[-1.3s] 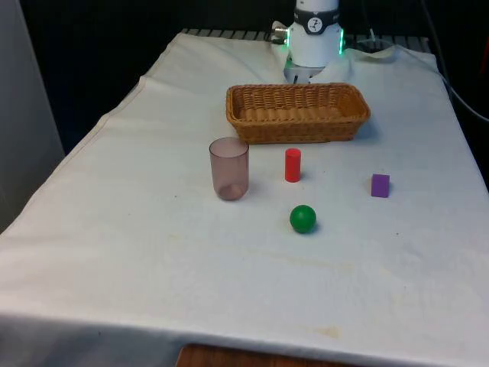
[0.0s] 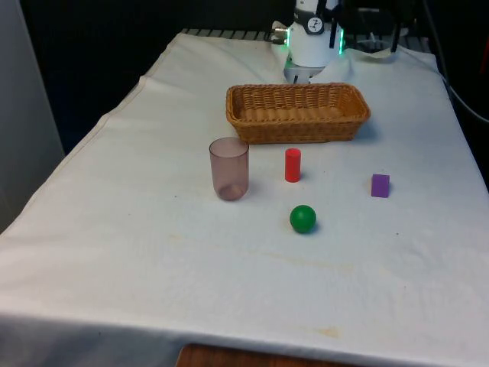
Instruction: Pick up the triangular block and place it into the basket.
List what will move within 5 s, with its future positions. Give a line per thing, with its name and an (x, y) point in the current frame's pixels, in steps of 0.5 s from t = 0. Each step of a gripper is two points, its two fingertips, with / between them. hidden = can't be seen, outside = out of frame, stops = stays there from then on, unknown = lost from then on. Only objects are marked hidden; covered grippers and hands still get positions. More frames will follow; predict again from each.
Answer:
purple triangular block: (380, 186) (380, 186) (380, 186) (380, 186) (380, 186) (380, 186) (380, 186) (380, 186) (382, 185) (385, 158) (383, 134)
black two-finger gripper: (332, 47)/(393, 51) (338, 76)/(397, 81) (342, 100)/(399, 105) (344, 123)/(401, 127) (351, 143)/(407, 146) (358, 161)/(413, 165) (356, 177)/(408, 180) (362, 189)/(397, 191) (371, 189)/(392, 190) (373, 163)/(395, 165) (371, 139)/(393, 141)

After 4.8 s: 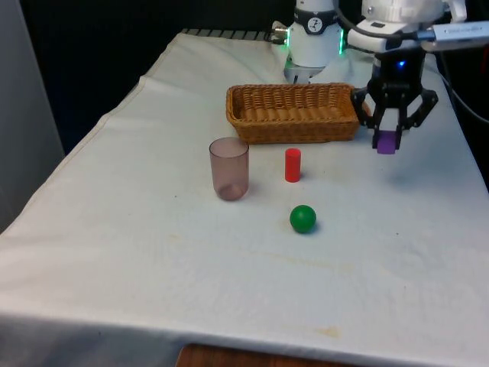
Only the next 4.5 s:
purple triangular block: (387, 142) (377, 122) (366, 103) (345, 99) (329, 95) (309, 104) (293, 115) stops
black two-finger gripper: (374, 148)/(397, 149) (365, 127)/(387, 128) (355, 109)/(376, 109) (335, 106)/(354, 106) (319, 99)/(338, 101) (301, 107)/(318, 108) (284, 117)/(304, 117) (283, 106)/(311, 106) (281, 94)/(318, 94) (280, 83)/(325, 83)

